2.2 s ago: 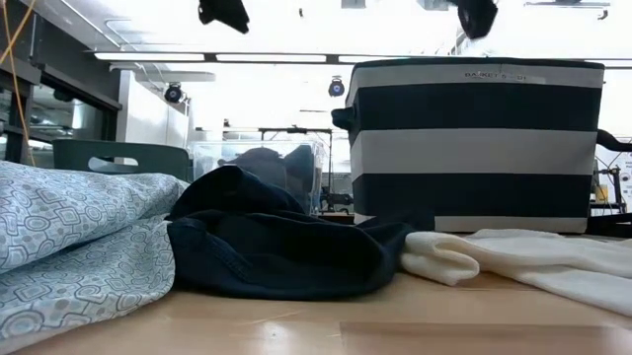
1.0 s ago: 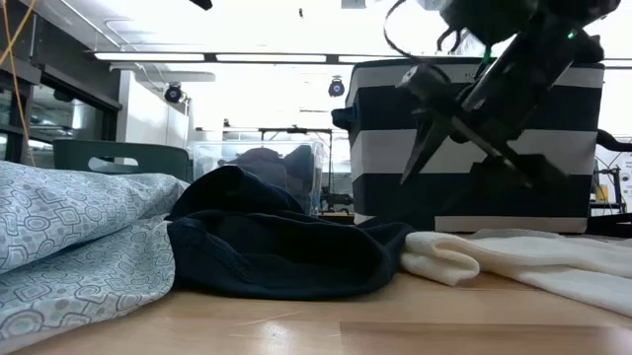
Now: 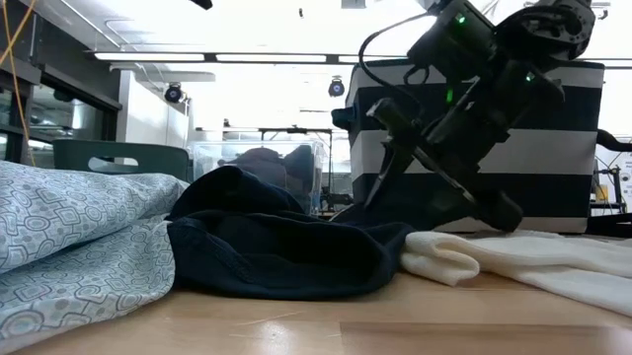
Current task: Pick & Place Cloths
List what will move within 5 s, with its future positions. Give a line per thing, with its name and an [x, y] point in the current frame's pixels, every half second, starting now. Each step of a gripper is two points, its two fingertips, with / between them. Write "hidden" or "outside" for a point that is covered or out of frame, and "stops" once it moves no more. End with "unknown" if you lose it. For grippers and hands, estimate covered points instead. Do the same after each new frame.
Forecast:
dark navy garment: [288, 241] [301, 195] [313, 150] [354, 108] [424, 79] [446, 87] [468, 96] [479, 101] [474, 103] [467, 104] [445, 96]
light blue patterned cloth: [81, 247] [87, 240] [93, 233] [134, 239] [207, 259] [207, 262] stops
robot's left gripper: [212, 6]/outside [212, 6]/outside outside outside outside outside outside outside outside outside outside
robot's right gripper: [369, 213]/[401, 239] [370, 212]/[371, 213] [354, 81]/[354, 81] outside outside outside outside outside outside outside outside

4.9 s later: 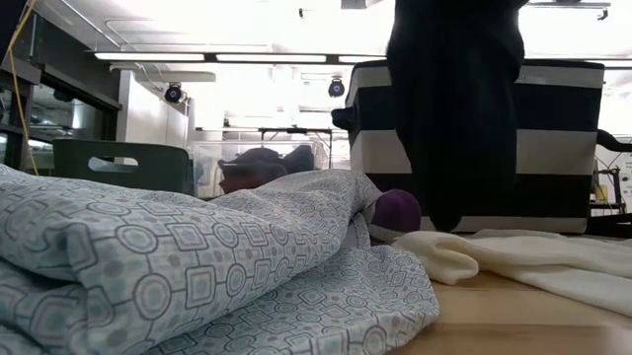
dark navy garment: [456, 101] [398, 78] [321, 58] [273, 54] [265, 71] [259, 110] [256, 143] [252, 160] [249, 170] stops
robot's left gripper: outside outside outside outside outside [285, 53]/[285, 53] [278, 106]/[278, 106] [270, 151]/[270, 151] [274, 185]/[274, 185] [268, 165]/[282, 160] [267, 113]/[284, 102]

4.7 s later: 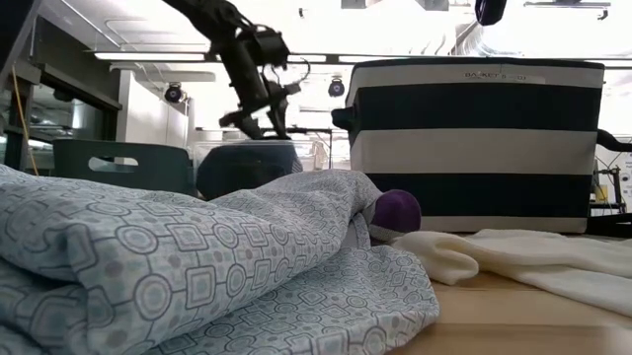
white sock: [504, 254] [504, 254] [504, 254] [504, 254] [505, 253] [507, 252] [496, 225] [467, 160] [450, 115] [451, 102] [441, 95]
white sock: [571, 272] [571, 272] [571, 272] [571, 272] [571, 272] [571, 272] [569, 269] [565, 260] [563, 254] stops
robot's left gripper: [266, 148]/[284, 140] [268, 87]/[284, 73] [270, 46]/[285, 28] [270, 24]/[284, 3] [271, 25]/[283, 4] [270, 25]/[283, 4] [271, 25]/[284, 3] [296, 1]/outside outside outside outside
robot's right gripper: outside outside outside/[499, 38] [485, 161]/[505, 186] [490, 255]/[512, 257] [510, 262]/[511, 261] [516, 222]/[516, 222] [462, 58]/[462, 58] outside outside outside

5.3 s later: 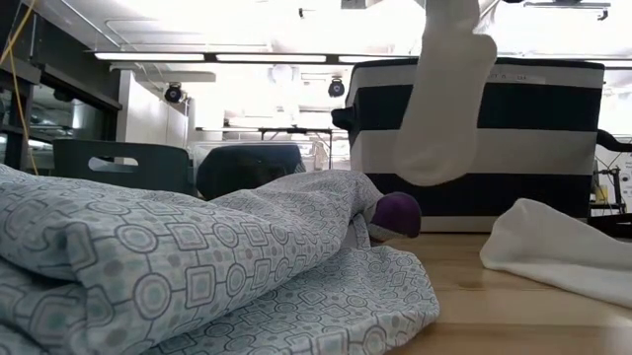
white sock: [445, 95] [461, 91] [460, 87] [462, 87] [402, 87] [293, 65] [215, 55] [186, 63] [170, 85] [154, 107] [141, 129]
robot's left gripper: outside outside outside outside outside outside outside [218, 0]/[218, 0] [194, 28]/[194, 28] [171, 72]/[171, 72] [146, 110]/[146, 110]

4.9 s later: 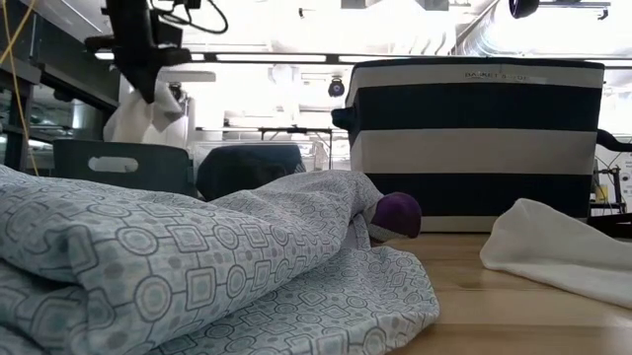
white sock: [141, 124] [138, 148] [128, 161] hidden hidden hidden hidden hidden hidden hidden hidden
white sock: [563, 254] [563, 254] [563, 254] [563, 254] [563, 254] [563, 254] [559, 256] [558, 261] [536, 192] [487, 74] [465, 48]
robot's left gripper: [150, 103]/[150, 103] [147, 133]/[147, 133] [133, 145]/[140, 144] [151, 115]/[168, 111] [189, 71]/[199, 62] [208, 52]/[216, 42] [208, 52]/[216, 41] [208, 51]/[215, 40] [219, 42]/[226, 30] [277, 0]/outside outside
robot's right gripper: outside outside outside outside outside [614, 121]/[550, 155] outside/[548, 242] [611, 303]/[563, 291] [551, 190]/[551, 190] outside [414, 3]/[414, 4]

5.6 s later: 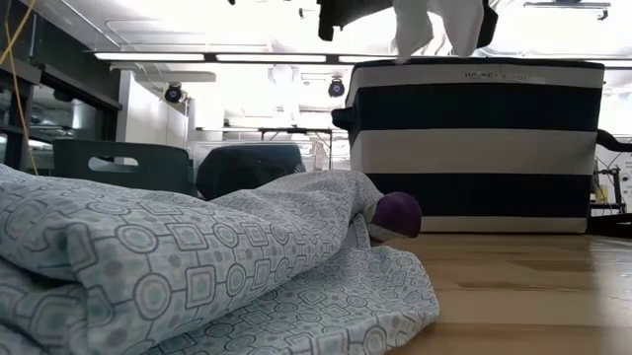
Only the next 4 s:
white sock: [438, 18] [420, 11] [415, 10] [413, 13] [309, 26] [196, 60] [141, 104] hidden hidden
robot's left gripper: outside outside outside outside [331, 10]/[331, 10] [202, 70]/[202, 70] [139, 107]/[139, 107] [130, 143]/[131, 143] [129, 139]/[148, 140]

